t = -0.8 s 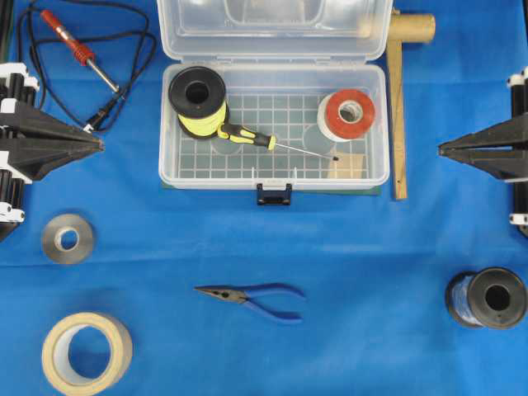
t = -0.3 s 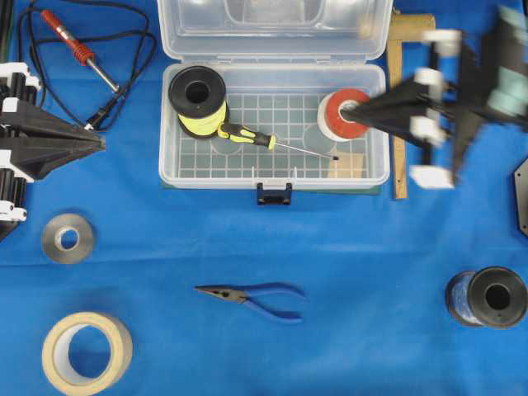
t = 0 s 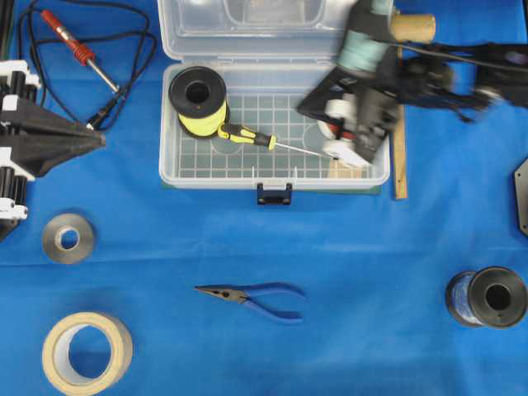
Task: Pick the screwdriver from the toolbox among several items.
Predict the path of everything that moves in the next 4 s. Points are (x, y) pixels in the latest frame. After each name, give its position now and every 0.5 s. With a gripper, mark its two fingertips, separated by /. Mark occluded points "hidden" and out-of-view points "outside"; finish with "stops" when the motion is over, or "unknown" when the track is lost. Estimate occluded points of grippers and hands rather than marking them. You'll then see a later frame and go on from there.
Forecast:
yellow and black screwdriver: (272, 143) (272, 143) (275, 142) (286, 129) (267, 188) (252, 245) (252, 261) stops
robot's left gripper: (97, 139)/(97, 145) (95, 131)/(94, 137) (94, 131)/(93, 137) (93, 126)/(93, 132) (93, 124)/(93, 130) (93, 124)/(92, 130) (93, 125)/(93, 131) (90, 125)/(90, 131) (93, 129)/(93, 135)
robot's right gripper: (298, 113)/(302, 102) (249, 146)/(269, 111) (257, 145)/(265, 130) (260, 124)/(269, 107) (249, 212)/(255, 191) (227, 264)/(232, 245) (232, 268)/(238, 250) (241, 266)/(254, 220) (372, 206)/(378, 152)

